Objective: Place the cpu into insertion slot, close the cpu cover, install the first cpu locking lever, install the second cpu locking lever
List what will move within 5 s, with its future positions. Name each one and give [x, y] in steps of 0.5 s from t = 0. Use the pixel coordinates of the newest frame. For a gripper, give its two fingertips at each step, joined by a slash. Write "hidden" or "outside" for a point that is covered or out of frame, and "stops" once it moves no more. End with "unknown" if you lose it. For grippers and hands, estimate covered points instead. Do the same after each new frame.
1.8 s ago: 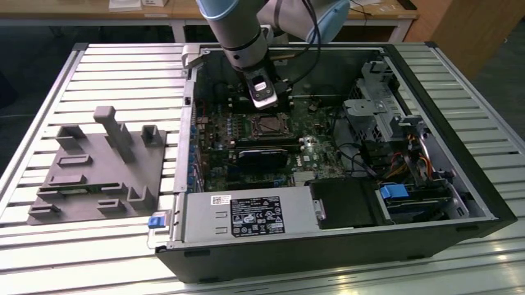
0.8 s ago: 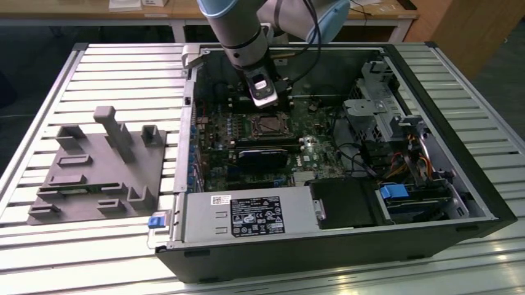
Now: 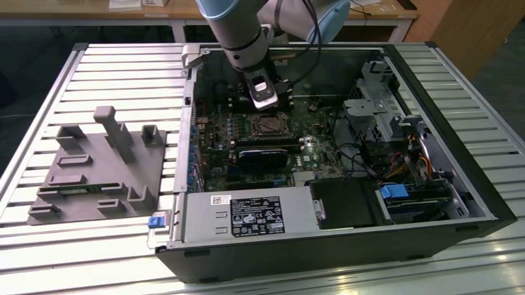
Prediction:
gripper: [276, 111]/[275, 111] [276, 112]/[276, 112] [276, 112]/[276, 112] [276, 113]/[276, 113] [276, 113]/[276, 113] [277, 112]/[276, 112] [277, 108]/[277, 108] [278, 103]/[278, 103] stops

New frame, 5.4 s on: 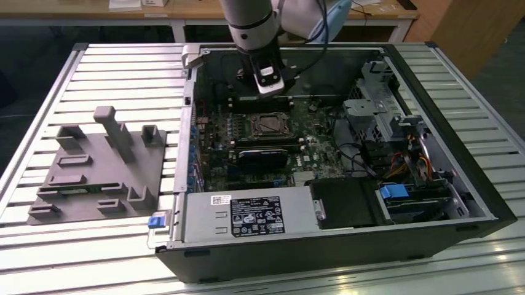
gripper: [274, 103]/[274, 103] [273, 105]/[273, 105] [271, 108]/[271, 108] [270, 110]/[270, 110] [271, 111]/[270, 111] [271, 114]/[271, 114] [271, 116]/[271, 116] [273, 117]/[273, 117] stops

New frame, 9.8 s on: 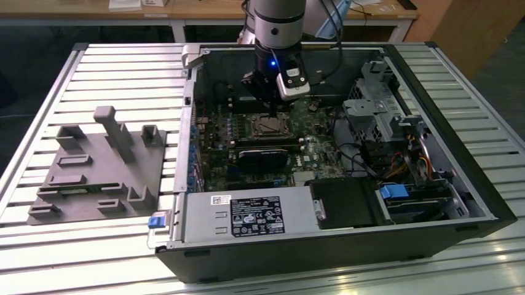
metal cpu locking lever: [283, 126] [283, 126] [283, 126] [282, 127] [281, 127] [281, 128] [280, 128] [278, 129] [277, 130] stops
gripper: [275, 115]/[275, 115] [275, 115]/[275, 115] [275, 115]/[275, 115] [275, 117]/[275, 117] [276, 121]/[276, 121] [277, 125]/[277, 125] [275, 125]/[275, 125] [273, 128]/[273, 128] [271, 131]/[271, 131] [268, 134]/[268, 134] [265, 136]/[265, 136]

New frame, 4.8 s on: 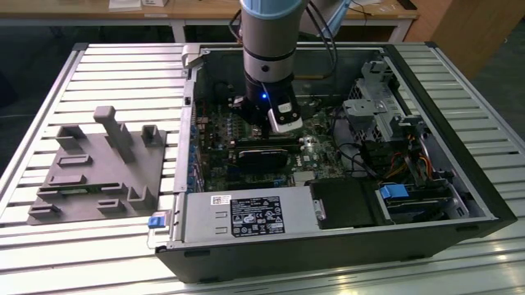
gripper: [266, 135]/[266, 135] [264, 137]/[264, 137] [261, 137]/[261, 137] [259, 136]/[259, 136] [258, 137]/[258, 137] [257, 137]/[256, 137] [255, 136]/[255, 136] stops

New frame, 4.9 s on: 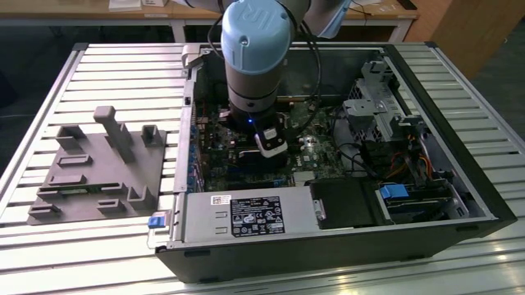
gripper: [252, 137]/[252, 137] [252, 137]/[251, 137] [252, 136]/[252, 136] [252, 133]/[252, 133] [253, 128]/[252, 128] [253, 123]/[253, 123] [254, 124]/[254, 124] [256, 127]/[256, 127] [260, 127]/[260, 127] [266, 127]/[266, 127] [271, 127]/[271, 127]

